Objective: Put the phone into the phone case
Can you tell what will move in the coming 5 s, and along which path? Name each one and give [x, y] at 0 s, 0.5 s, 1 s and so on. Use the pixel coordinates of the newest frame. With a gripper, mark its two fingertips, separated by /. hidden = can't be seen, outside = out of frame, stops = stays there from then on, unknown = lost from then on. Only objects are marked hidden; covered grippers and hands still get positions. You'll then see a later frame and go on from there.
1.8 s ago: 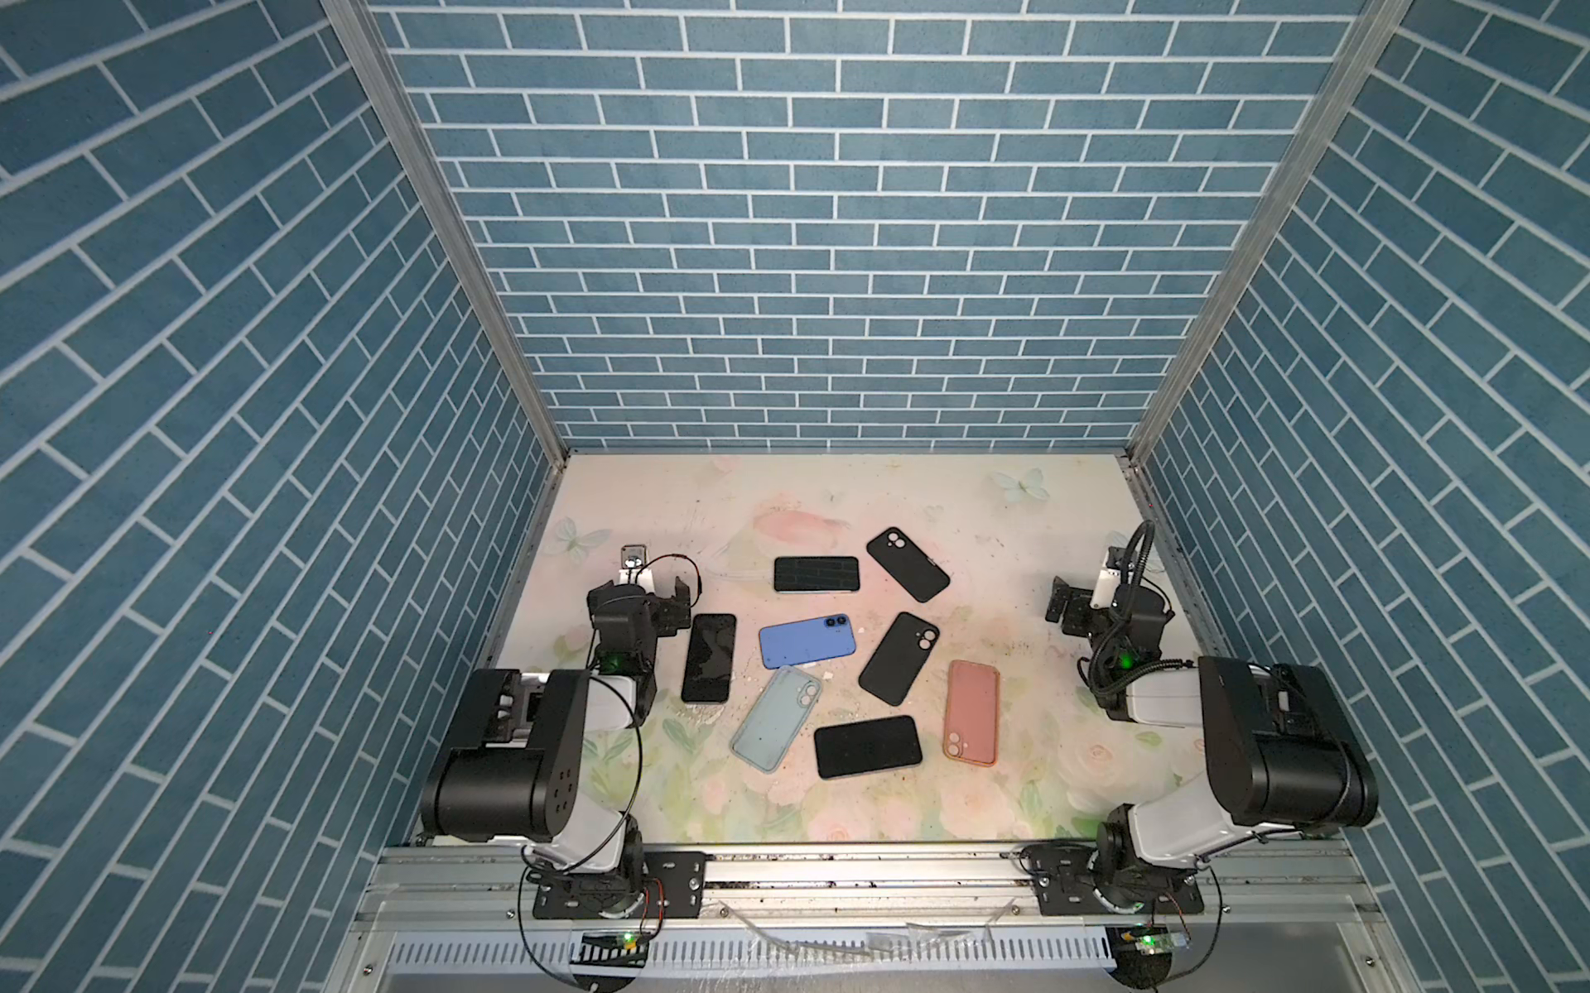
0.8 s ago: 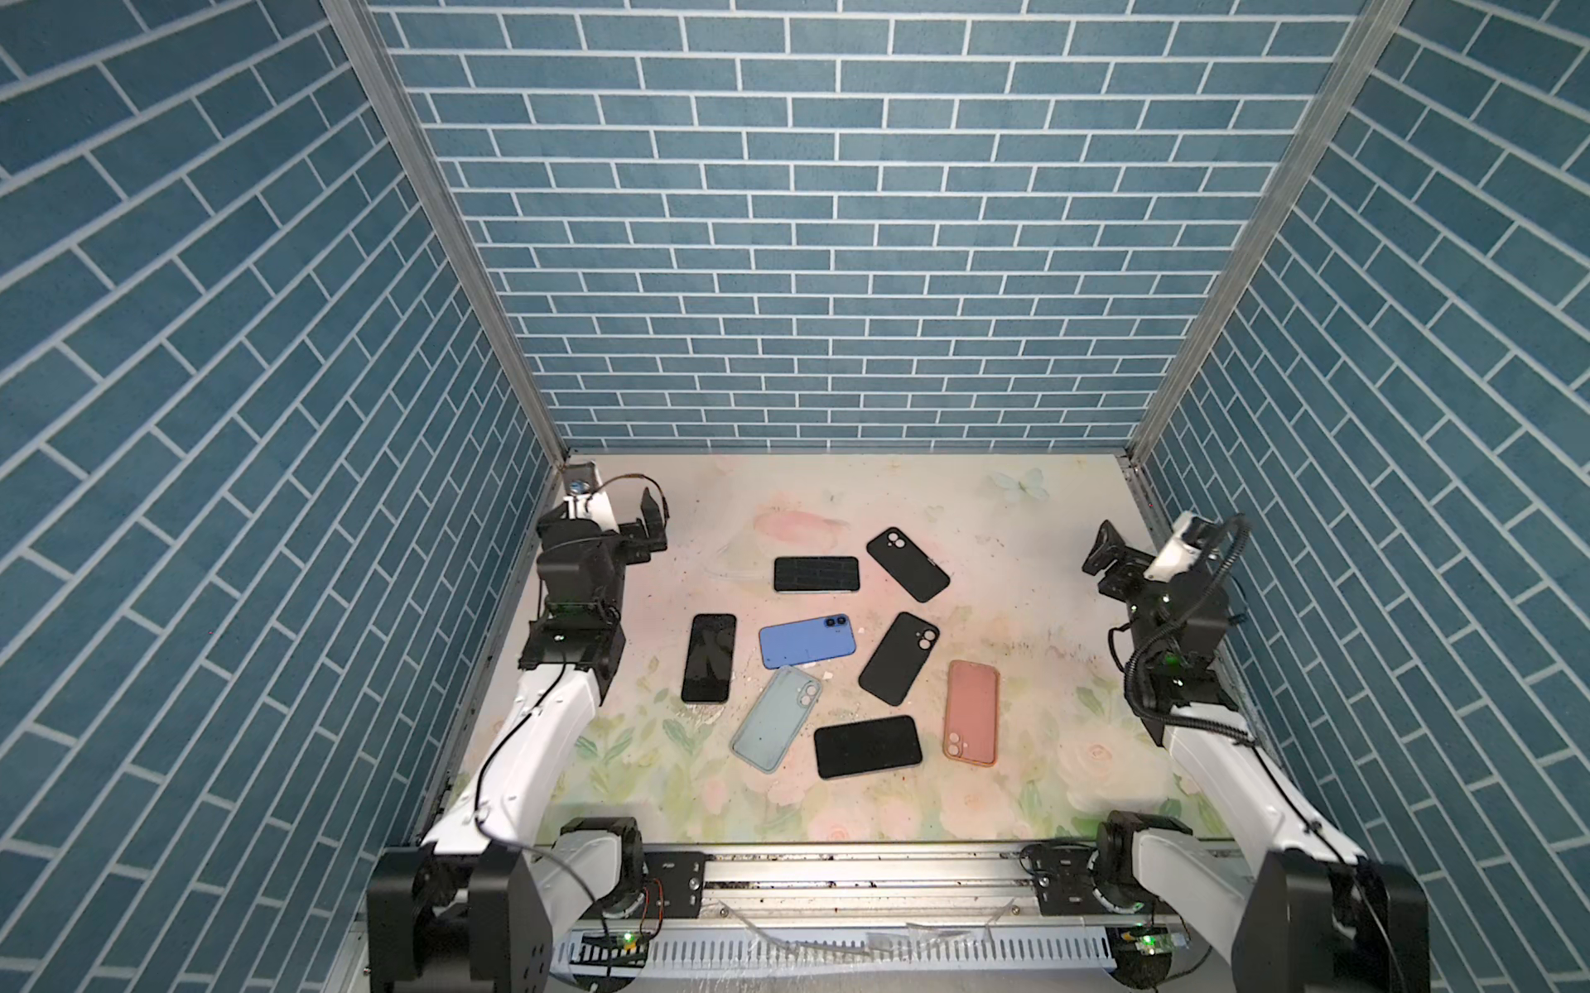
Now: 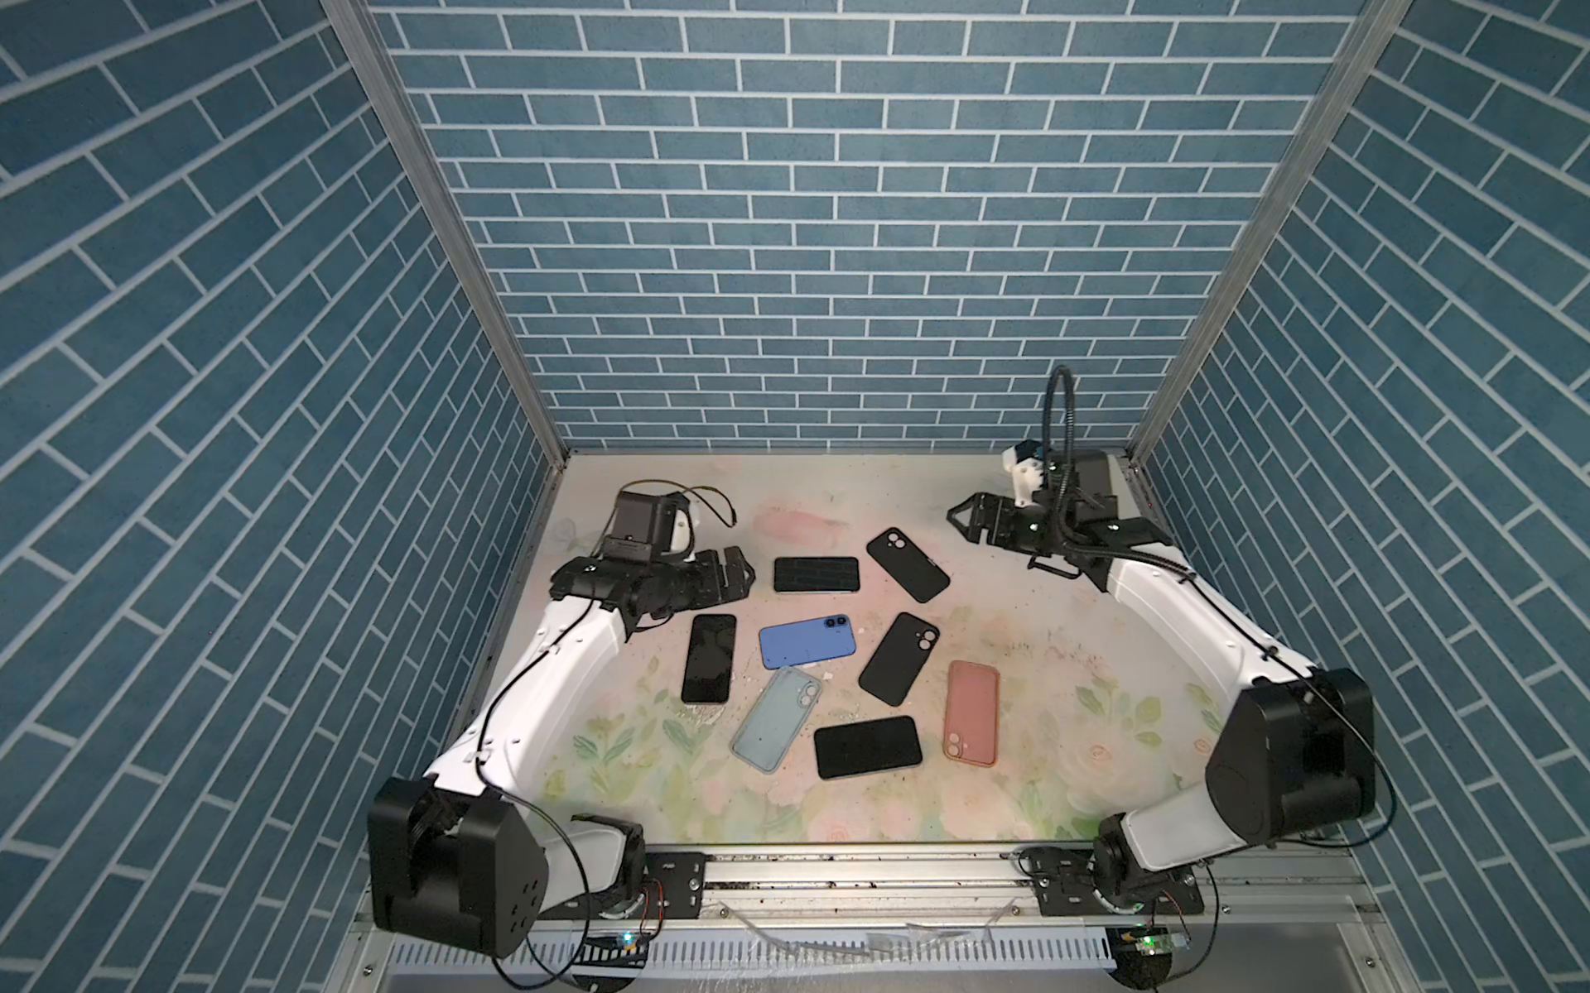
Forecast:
blue phone: [807, 640] [807, 640] [807, 640] [807, 640] [807, 640] [805, 638] [807, 630] [816, 622] [819, 621] [821, 615] [840, 587]
robot's left gripper: [696, 590]/[754, 576] [770, 587]/[810, 636] [807, 605]/[825, 654] [812, 612]/[825, 661] [813, 620]/[823, 657] [812, 612]/[824, 650] [812, 605]/[824, 644] [822, 592]/[836, 632] [824, 592]/[839, 632] [815, 572]/[837, 626] [731, 493]/[789, 531]
robot's right gripper: [949, 516]/[989, 525] [914, 551]/[952, 551] [911, 581]/[951, 584] [908, 588]/[949, 592] [909, 587]/[950, 592] [917, 578]/[953, 586] [904, 570]/[931, 583] [861, 594]/[878, 605] [844, 607]/[848, 610] [853, 597]/[855, 598] [911, 526]/[913, 526]

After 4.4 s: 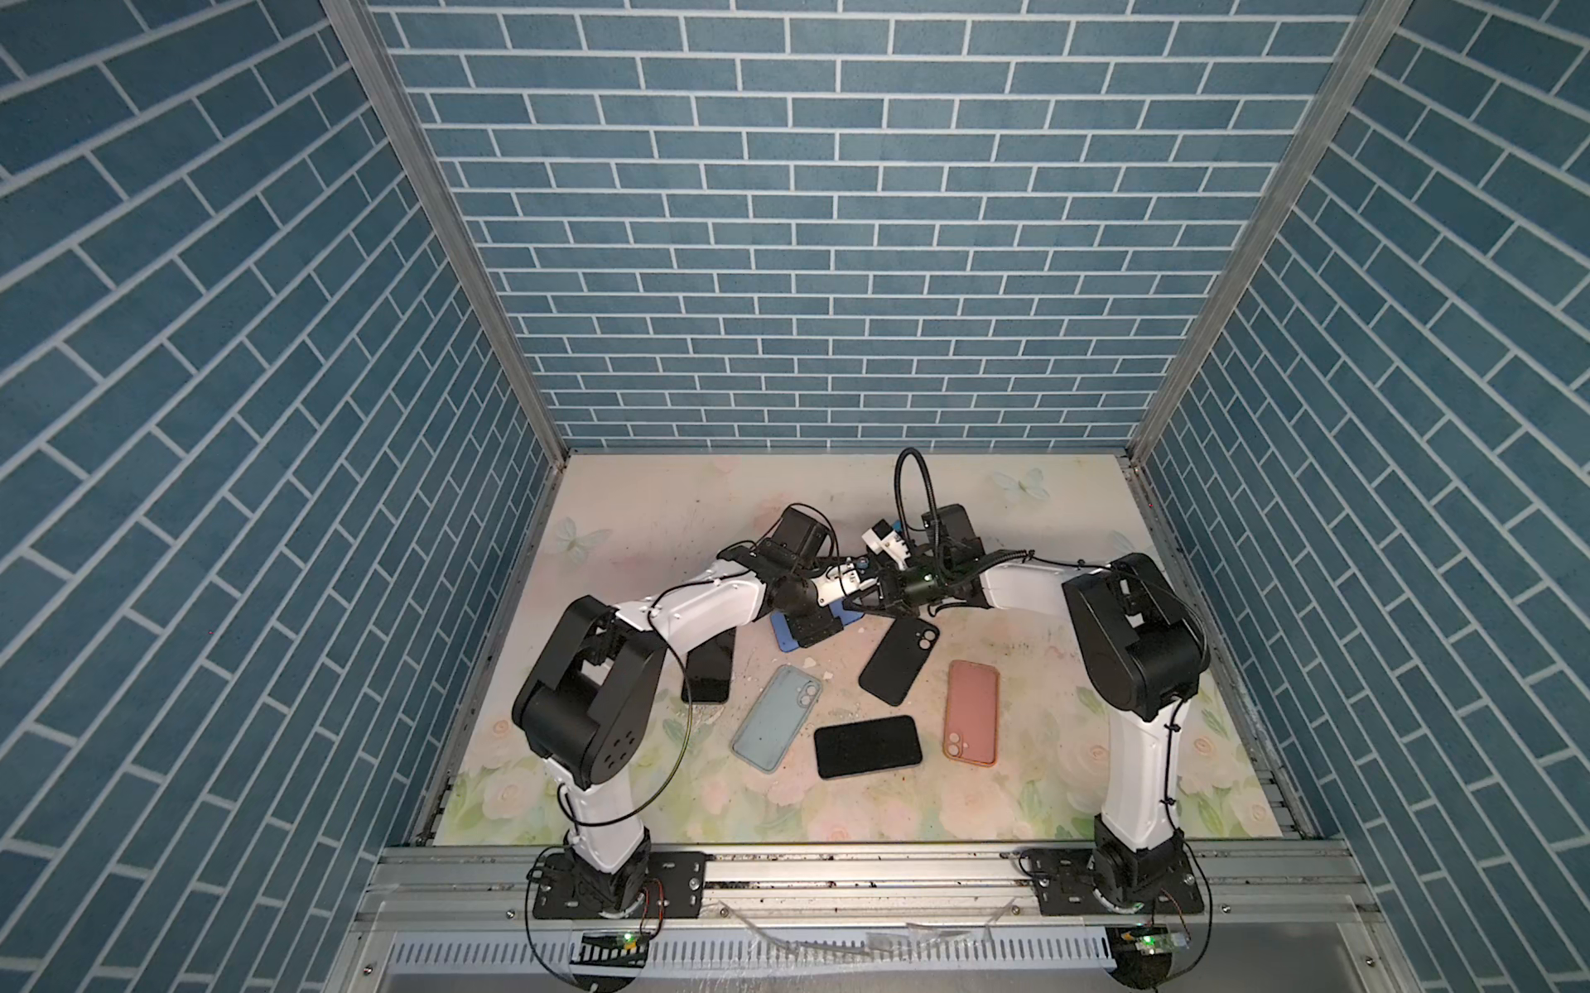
blue phone: [817, 621] [837, 592] [856, 564] [840, 557] [815, 556] [817, 549] [817, 541] [791, 495] [784, 470] [784, 458] [789, 458]
robot's left gripper: [821, 588]/[837, 630] [763, 503]/[810, 552] [719, 522]/[772, 512] [774, 590]/[807, 555] [791, 567]/[804, 539] [805, 531]/[806, 526] [807, 520]/[808, 516] [774, 471]/[774, 467] [757, 437]/[759, 435] stops
robot's right gripper: [846, 604]/[847, 605] [905, 531]/[907, 531] [898, 573]/[900, 569] [863, 571]/[864, 567] [839, 576]/[840, 573] [837, 571]/[838, 568] [841, 566]/[842, 563] [857, 597]/[871, 566] [926, 492]/[948, 481] [885, 482]/[881, 493] [847, 482]/[841, 493]

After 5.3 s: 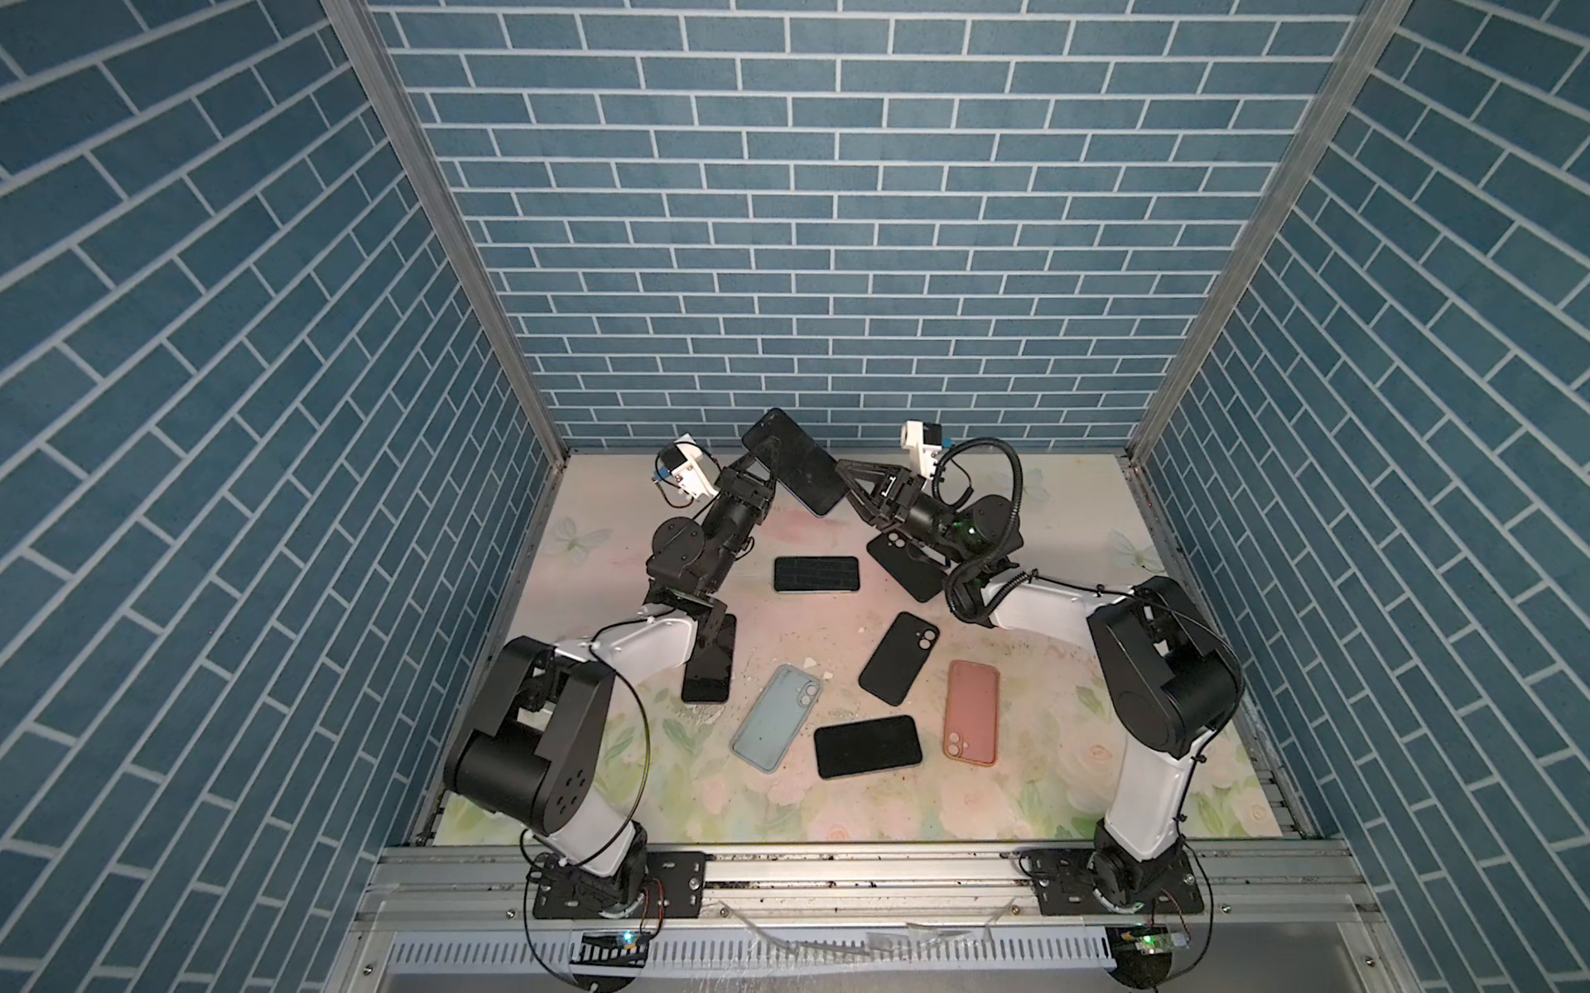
blue phone: [795, 462] [798, 459] [814, 462] [888, 470] [897, 532] [901, 543] [902, 539] [905, 544] [907, 558] [897, 578] [872, 595]
light blue phone case: [775, 717] [775, 717] [775, 717] [775, 717] [775, 717] [775, 717] [779, 717] [796, 663] [807, 624] [802, 634] [800, 636]
robot's left gripper: [775, 440]/[776, 438] [778, 439]/[778, 437] [778, 459]/[784, 445] [702, 529]/[735, 505] [709, 722]/[748, 700] [725, 786]/[753, 759] [738, 764]/[749, 751] [749, 673]/[751, 672] [755, 615]/[757, 615] [754, 625]/[756, 625] [735, 601]/[769, 594]
robot's right gripper: [837, 464]/[832, 471] [826, 459]/[825, 461] [840, 459]/[839, 460] [912, 469]/[912, 471] [915, 537]/[916, 538] [918, 533]/[920, 533] [921, 528]/[923, 528] [922, 528]/[924, 529] [925, 548]/[927, 548] [915, 564]/[917, 564] [887, 578]/[889, 578]

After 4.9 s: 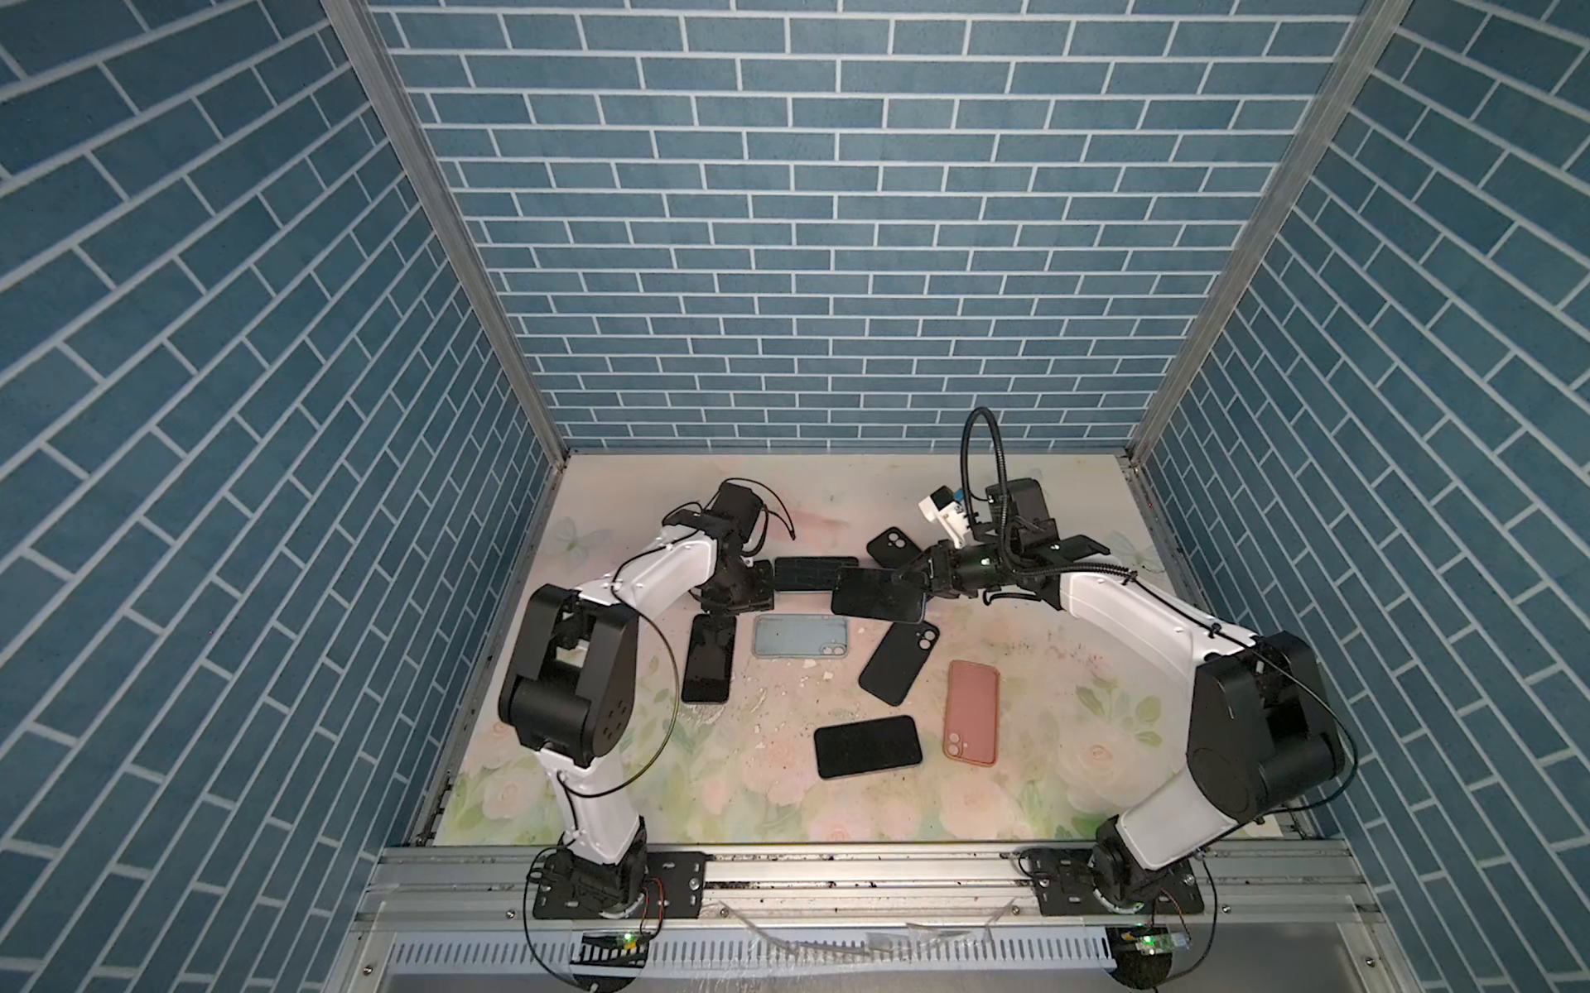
blue phone: [877, 593] [840, 606] [820, 618] [807, 626] [806, 627] [804, 628] [801, 630] [802, 632] [808, 630] stops
robot's left gripper: [740, 609]/[770, 605] [737, 619]/[778, 598] [753, 623]/[789, 596] [750, 626]/[785, 596] [751, 632]/[786, 601] [754, 631]/[787, 599] [755, 629]/[789, 596] [756, 628]/[789, 595] [760, 628]/[792, 594] [760, 634]/[791, 600] [766, 646]/[799, 617]
robot's right gripper: [892, 579]/[893, 579] [850, 591]/[852, 591] [823, 595]/[825, 596] [817, 606]/[819, 608] [816, 612]/[818, 613] [816, 613]/[817, 614] [811, 615]/[813, 616] [812, 619]/[819, 623] [814, 614]/[828, 617] [829, 613]/[852, 609] [845, 621]/[867, 616]

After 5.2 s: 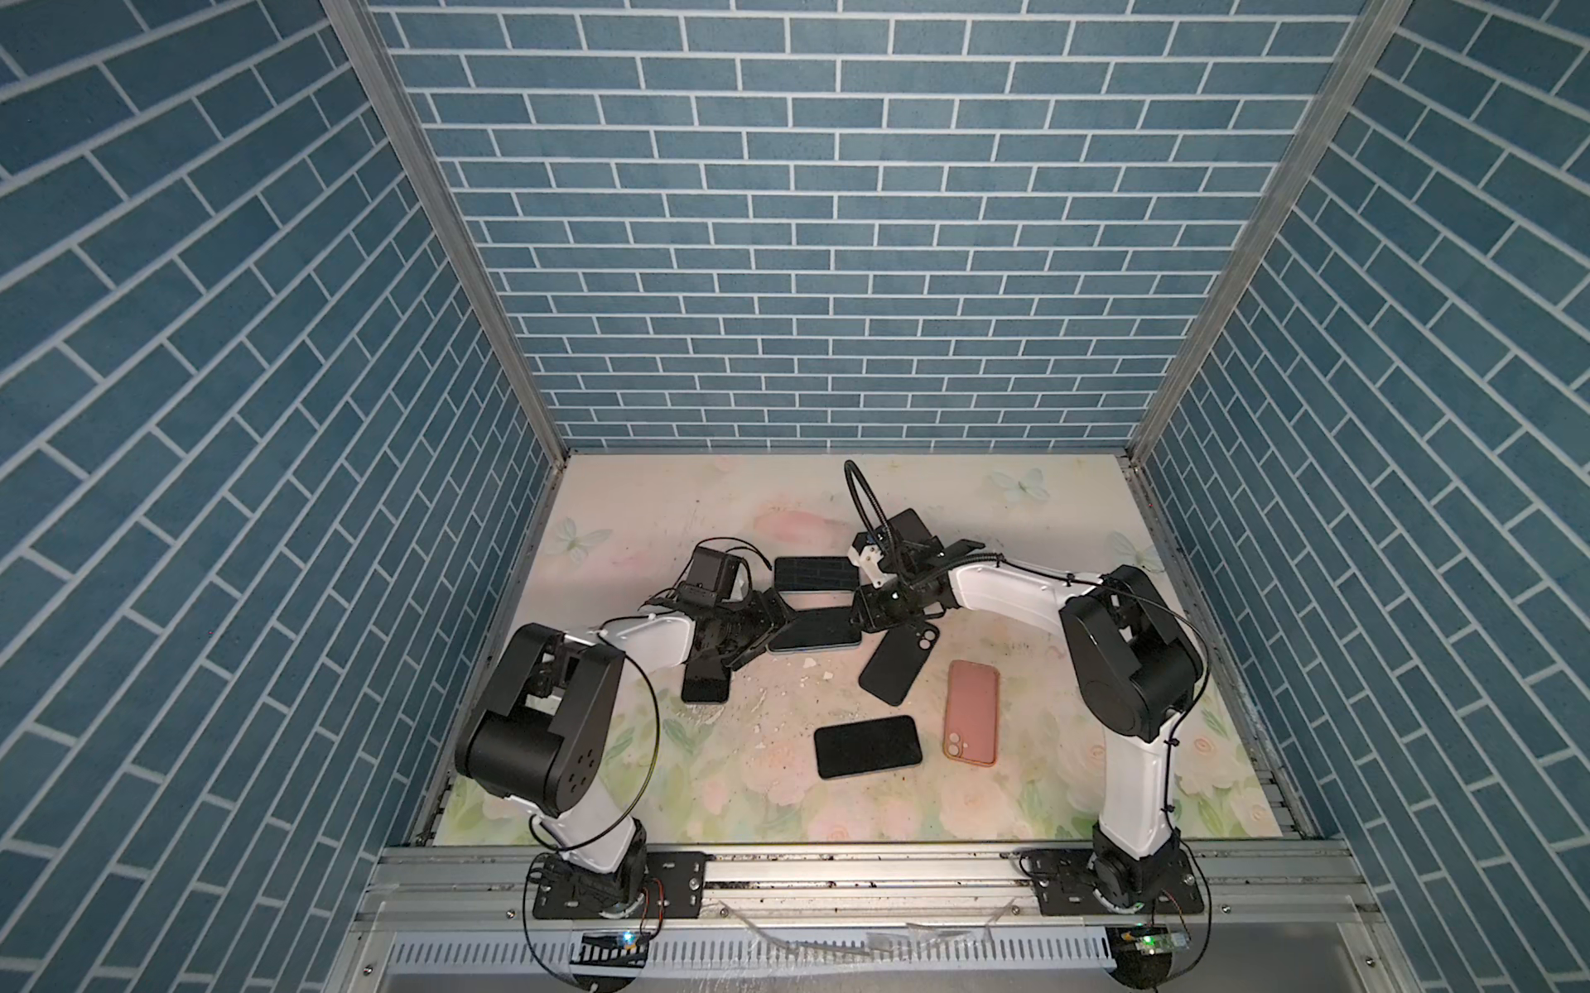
robot's left gripper: [766, 647]/[799, 618] [765, 648]/[798, 622] [751, 632]/[796, 610] [754, 640]/[798, 617] [764, 634]/[800, 611] [767, 631]/[803, 608] [769, 628]/[805, 605] [768, 622]/[802, 598] [768, 623]/[797, 601] [771, 606]/[798, 586] [794, 611]/[813, 597]

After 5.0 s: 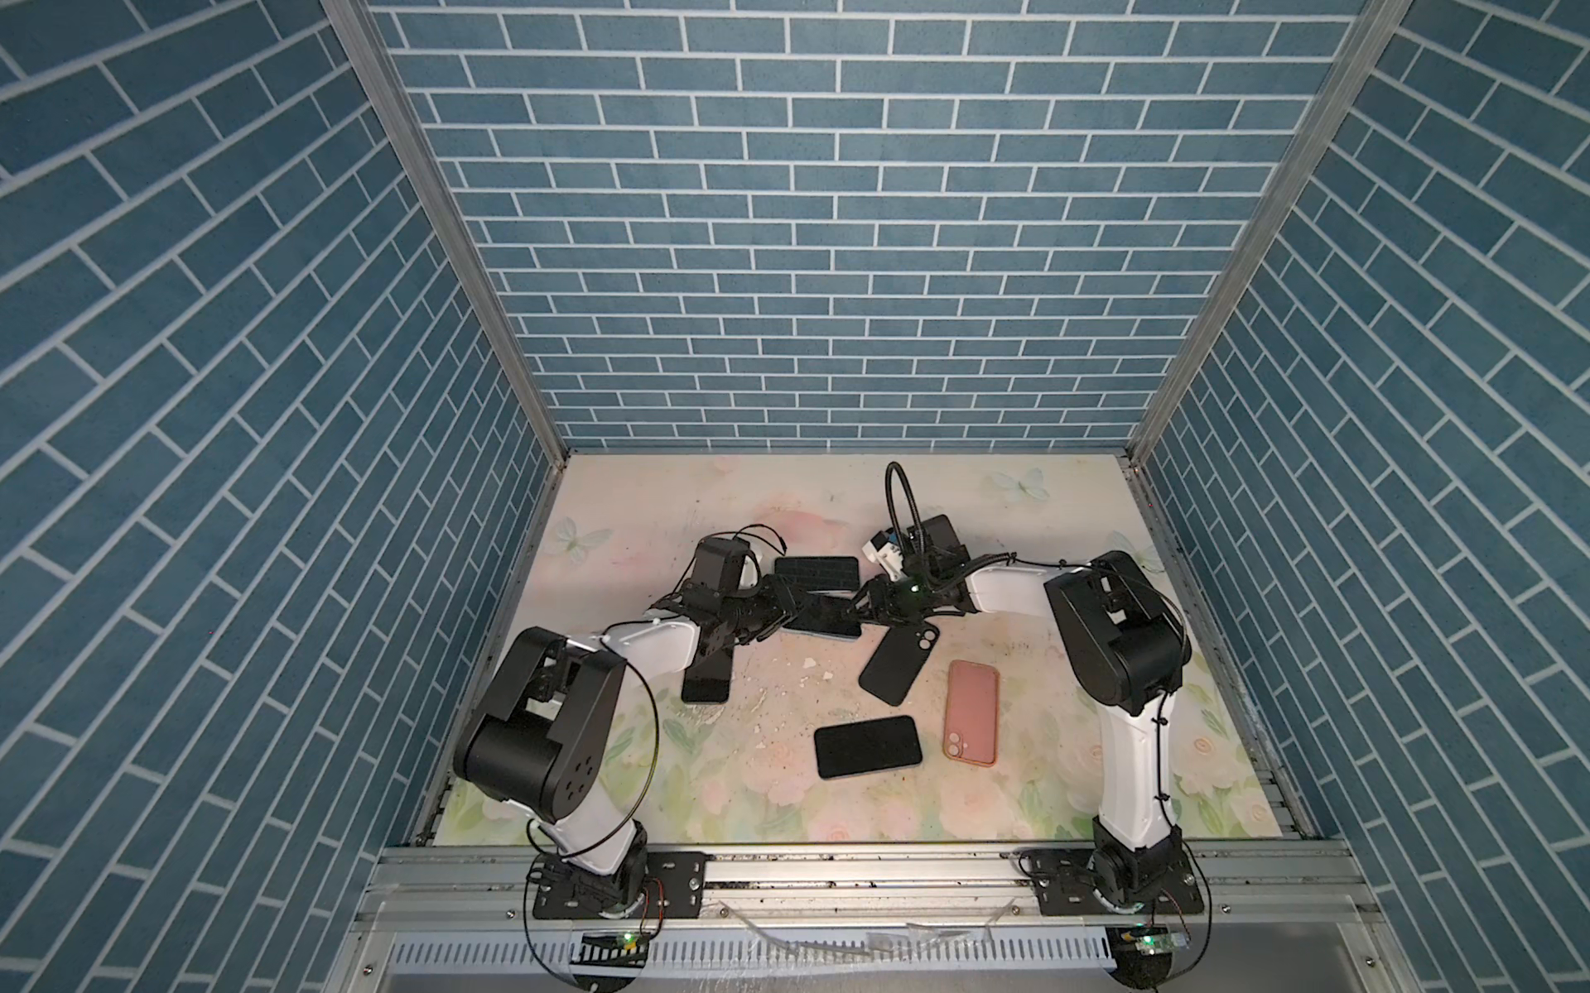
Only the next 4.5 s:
blue phone: [820, 613] [819, 613] [821, 597] [849, 523] [880, 493] [895, 491] [897, 494] [892, 494] [896, 500] [908, 512]
light blue phone case: [820, 616] [819, 616] [821, 599] [849, 523] [880, 493] [895, 491] [897, 494] [892, 494] [896, 500] [908, 512]
robot's left gripper: [795, 611]/[812, 598] [806, 610]/[811, 607] [811, 601]/[815, 598] [838, 512]/[841, 511] [863, 481]/[863, 479] [876, 486]/[876, 484] [879, 484]/[880, 476] [883, 485]/[884, 481] [894, 498]/[894, 496] [901, 506]/[902, 504]
robot's right gripper: [842, 616]/[852, 619] [843, 616]/[854, 619] [875, 579]/[890, 585] [943, 520]/[956, 526] [957, 488]/[950, 494] [939, 485]/[930, 489] [929, 487]/[927, 488] [920, 487]/[920, 488] [926, 482]/[927, 486] [937, 473]/[937, 475]

